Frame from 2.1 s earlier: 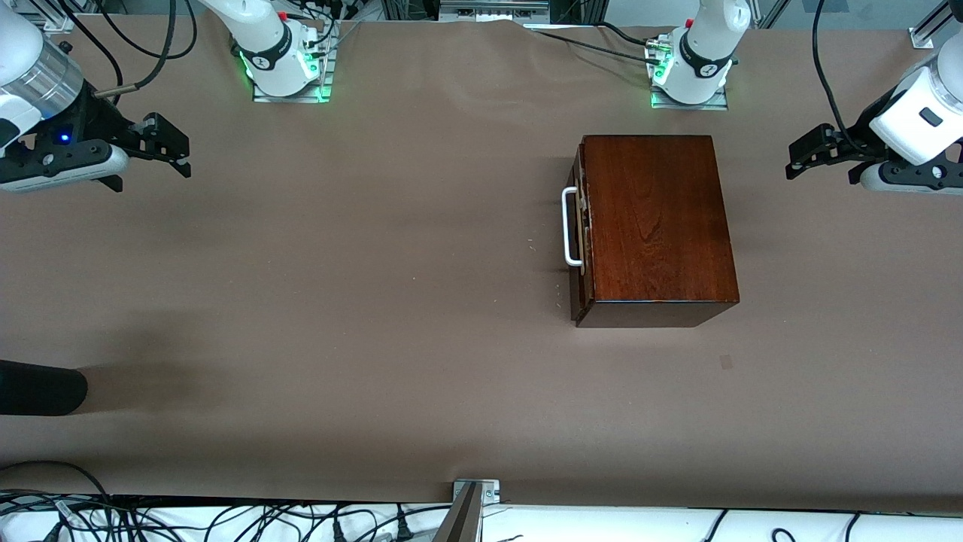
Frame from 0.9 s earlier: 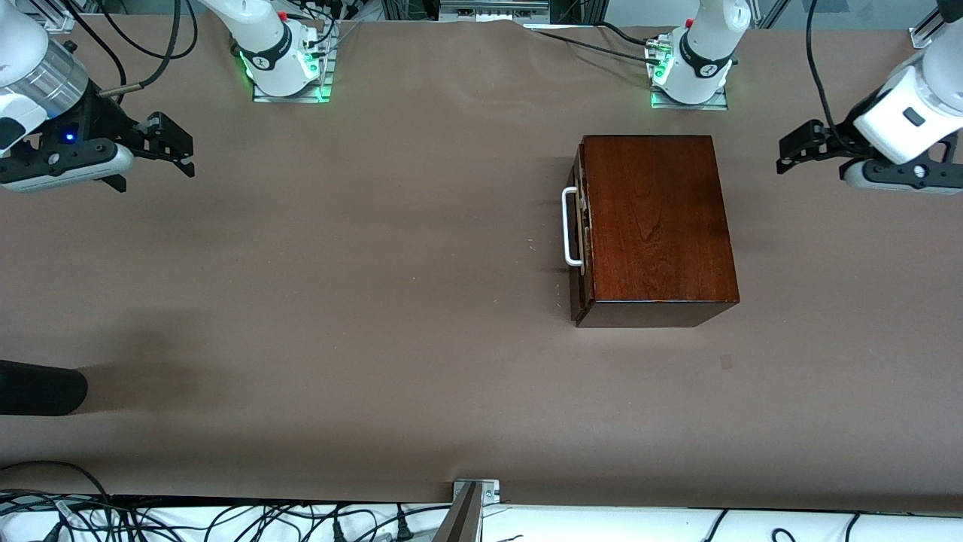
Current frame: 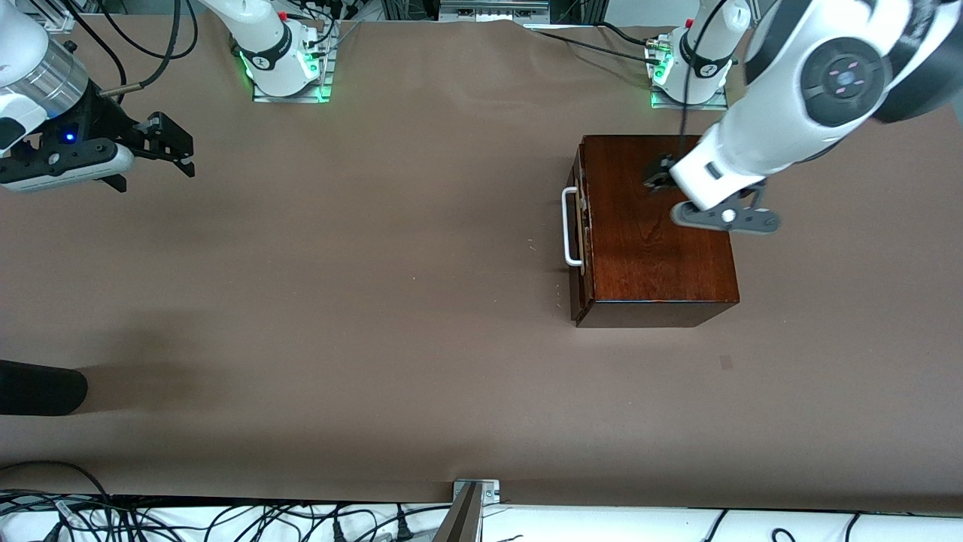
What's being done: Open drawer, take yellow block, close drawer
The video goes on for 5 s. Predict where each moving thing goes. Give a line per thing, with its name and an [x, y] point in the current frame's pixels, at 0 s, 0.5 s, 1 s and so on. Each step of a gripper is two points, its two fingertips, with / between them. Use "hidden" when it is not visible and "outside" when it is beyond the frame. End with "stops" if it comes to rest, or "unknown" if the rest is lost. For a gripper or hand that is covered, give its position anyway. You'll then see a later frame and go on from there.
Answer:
wooden drawer with white handle: [641, 229] [641, 229] [641, 229] [641, 229] [637, 229] [628, 229] [603, 229] [588, 229] stops
yellow block: hidden hidden hidden hidden hidden [588, 208] [564, 208] [551, 208] stops
robot's left gripper: [654, 184]/[709, 191] [562, 201]/[612, 208] [527, 209]/[572, 210] [531, 222]/[574, 222] [528, 230]/[569, 227] [513, 228]/[554, 225] [486, 226]/[527, 225] [470, 223]/[512, 222] [466, 208]/[511, 204] [562, 198]/[617, 196] [726, 190]/[790, 188]
robot's right gripper: [127, 187]/[189, 173] [127, 187]/[189, 173] [127, 187]/[189, 173] [127, 186]/[189, 173] [127, 187]/[189, 173] [128, 188]/[190, 174] [133, 198]/[195, 184] [140, 204]/[200, 191] [159, 223]/[215, 210] [196, 207]/[248, 181] [330, 183]/[364, 139]

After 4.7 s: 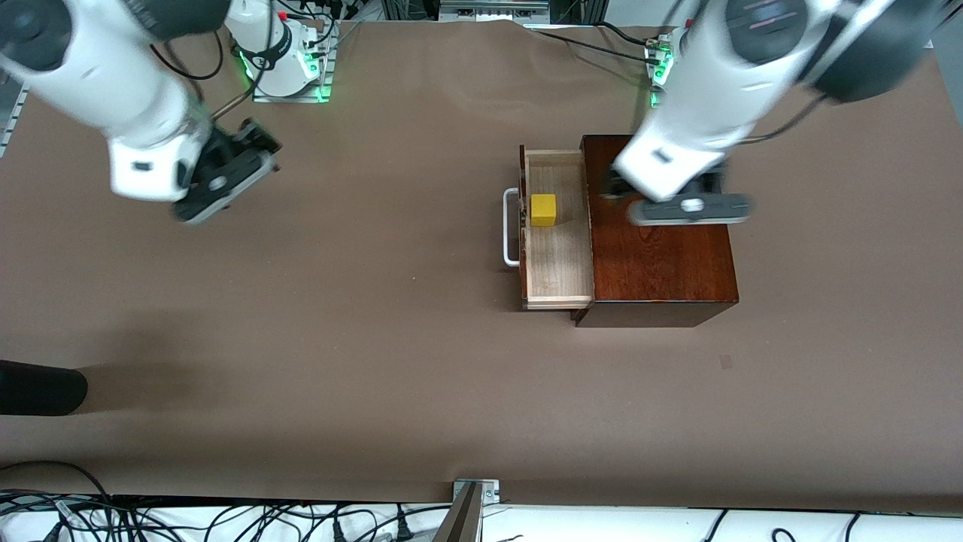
yellow block: [543, 209] [543, 209] [543, 209] [543, 209] [543, 209] [543, 212] [543, 215] [532, 215] [437, 244] [322, 291] [272, 297]
robot's left gripper: [622, 195]/[682, 194] [778, 189]/[842, 187] [791, 185]/[852, 186] [788, 186]/[847, 187] [787, 185]/[846, 187] [786, 186]/[845, 187] [784, 186]/[843, 187] [780, 185]/[839, 187] [764, 173]/[823, 178] [628, 144]/[679, 167] [517, 165]/[546, 205]
robot's right gripper: [228, 203]/[274, 168] [400, 190]/[424, 144] [510, 207]/[517, 166] [534, 216]/[536, 177] [541, 226]/[542, 188] [542, 232]/[544, 195] [542, 229]/[543, 207] [543, 222]/[547, 198] [418, 256]/[437, 230] [284, 311]/[310, 293] [254, 302]/[278, 294]

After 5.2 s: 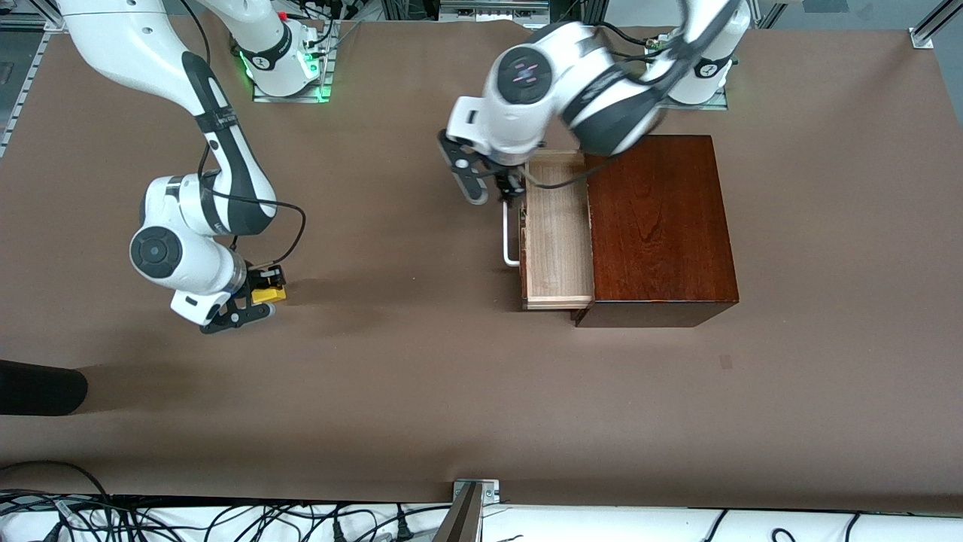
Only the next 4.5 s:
wooden drawer with white handle: [582, 229] [582, 229] [583, 229] [601, 229] [638, 229] stops
robot's left gripper: [487, 158]/[508, 197] [488, 186]/[495, 227] [491, 209]/[487, 248] [519, 211]/[517, 251] [560, 214]/[558, 256] [566, 208]/[564, 251] [572, 207]/[573, 254] [693, 196]/[717, 249] [766, 193]/[825, 225] [774, 186]/[838, 194]
robot's right gripper: [253, 292]/[277, 286] [262, 275]/[285, 272] [244, 278]/[284, 273] [175, 221]/[229, 213] [145, 199]/[204, 189] [118, 191]/[182, 184] [117, 194]/[181, 187] stops

